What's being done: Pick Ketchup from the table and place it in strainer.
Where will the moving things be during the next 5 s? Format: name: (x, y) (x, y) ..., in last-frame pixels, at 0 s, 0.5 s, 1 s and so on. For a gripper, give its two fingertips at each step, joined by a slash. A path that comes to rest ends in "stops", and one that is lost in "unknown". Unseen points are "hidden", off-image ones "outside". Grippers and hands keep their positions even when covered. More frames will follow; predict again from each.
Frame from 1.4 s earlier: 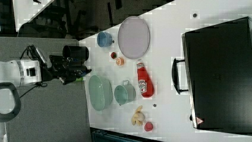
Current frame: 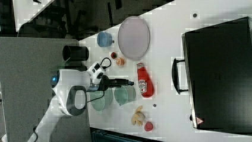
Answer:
red ketchup bottle: (144, 80) (144, 80) (144, 80) (144, 80) (129, 79) (105, 77) (89, 77) (92, 83) (96, 88) (99, 93) (100, 93)
robot gripper: (134, 84)/(131, 83) (139, 79)/(136, 79) (144, 81)/(140, 80) (150, 83)/(145, 82) (137, 83)/(131, 82) (114, 82)/(109, 81) (97, 83)/(92, 82) (98, 88)/(94, 88) (98, 93)/(95, 93) (98, 96)/(95, 96) (92, 87)/(87, 88)

